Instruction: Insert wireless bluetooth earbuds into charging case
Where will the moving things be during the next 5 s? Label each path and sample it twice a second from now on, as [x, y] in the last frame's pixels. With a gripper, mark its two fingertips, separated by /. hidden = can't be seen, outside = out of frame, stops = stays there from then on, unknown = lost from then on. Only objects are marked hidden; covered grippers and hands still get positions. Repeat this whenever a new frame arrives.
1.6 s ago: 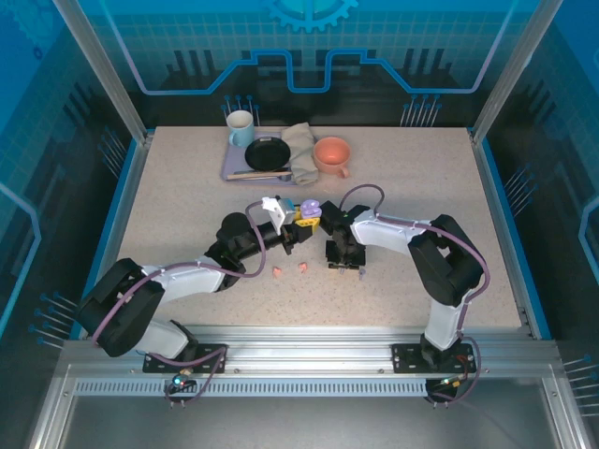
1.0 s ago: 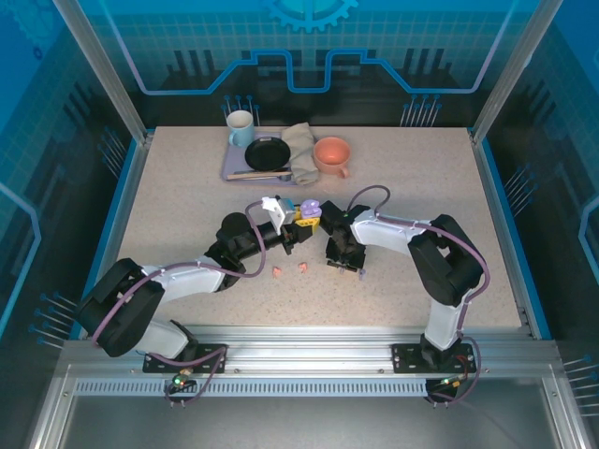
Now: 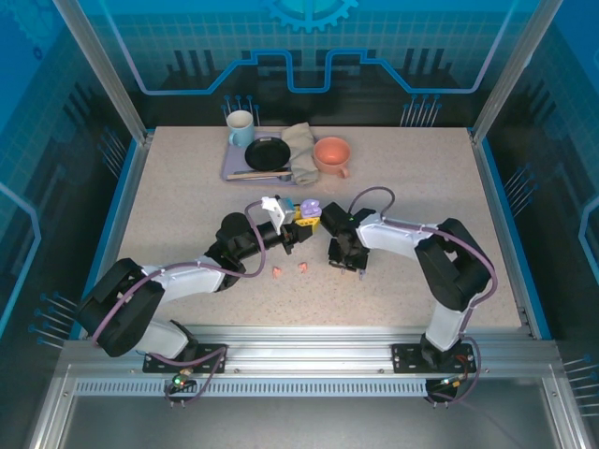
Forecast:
robot's left gripper: [316, 211]/[319, 217] [316, 211]/[319, 217] [315, 211]/[319, 217] [321, 203]/[324, 209] [326, 199]/[329, 205] stops
robot's right gripper: [343, 262]/[347, 263] [357, 258]/[361, 259] [364, 221]/[368, 222] [347, 173]/[352, 174] [323, 181]/[328, 180] [317, 186]/[322, 185] [319, 187]/[323, 185] [318, 189]/[322, 187] [313, 193]/[318, 191] [317, 192]/[320, 191] [320, 194]/[323, 193]

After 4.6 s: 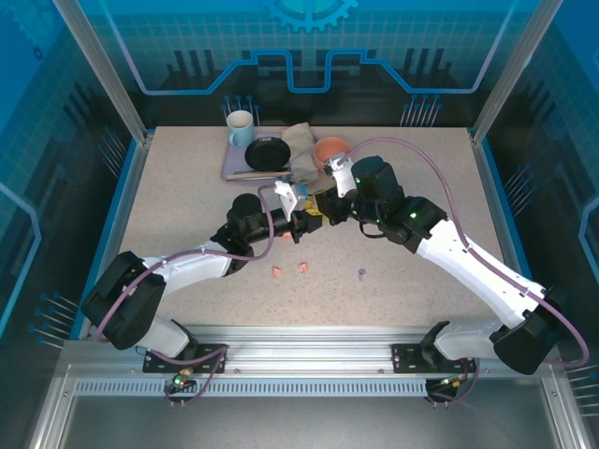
robot's left gripper: [327, 202]/[330, 208] [327, 201]/[330, 207] [327, 201]/[330, 207] [326, 201]/[329, 207] [316, 200]/[319, 206] stops
robot's right gripper: [320, 191]/[323, 190] [320, 194]/[324, 193] [322, 192]/[341, 187] [358, 183]/[378, 189] [366, 257]/[385, 266] [361, 269]/[375, 276] [358, 265]/[370, 272] [362, 268]/[372, 274] [365, 269]/[372, 273] [367, 269]/[372, 271] [370, 249]/[375, 251]

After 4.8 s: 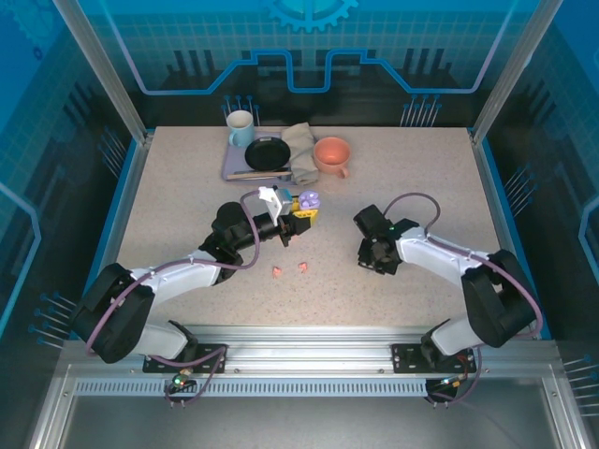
robot's right gripper: [370, 260]/[375, 263] [371, 227]/[377, 229] [363, 179]/[369, 180] [330, 181]/[336, 181] [320, 182]/[326, 181] [323, 181]/[328, 181] [322, 183]/[327, 183] [320, 187]/[324, 186] stops

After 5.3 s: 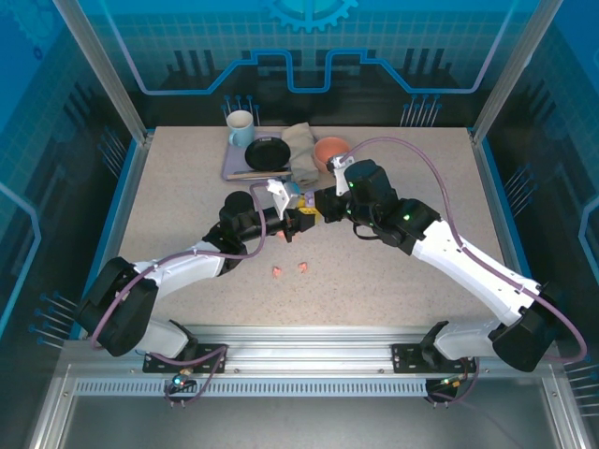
robot's right gripper: [319, 191]/[323, 190] [314, 186]/[325, 185] [313, 182]/[328, 181] [328, 173]/[344, 174] [316, 181]/[332, 181] [310, 184]/[326, 183] [315, 182]/[325, 181] [319, 181]/[325, 181] [316, 183]/[320, 183] [323, 185]/[327, 185] [324, 187]/[327, 187]

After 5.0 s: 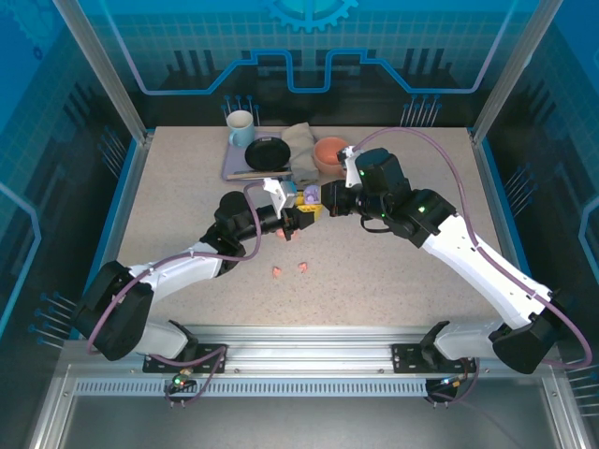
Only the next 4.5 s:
purple earbud: [310, 197] [310, 197] [310, 198] [302, 200] [300, 205] stops
purple earbud: [318, 197] [319, 198] [373, 256] [381, 262] [381, 262] [380, 262] [376, 264] [372, 267] stops
robot's left gripper: [319, 198]/[322, 204] [319, 198]/[322, 204] [319, 198]/[322, 204] [312, 198]/[315, 205] [310, 204]/[313, 210] stops
robot's right gripper: [324, 187]/[327, 187] [324, 193]/[325, 193] [333, 195]/[341, 195] [375, 226]/[393, 234] [373, 243]/[391, 249] [368, 253]/[385, 258] [364, 253]/[380, 258] [364, 259]/[378, 264] stops

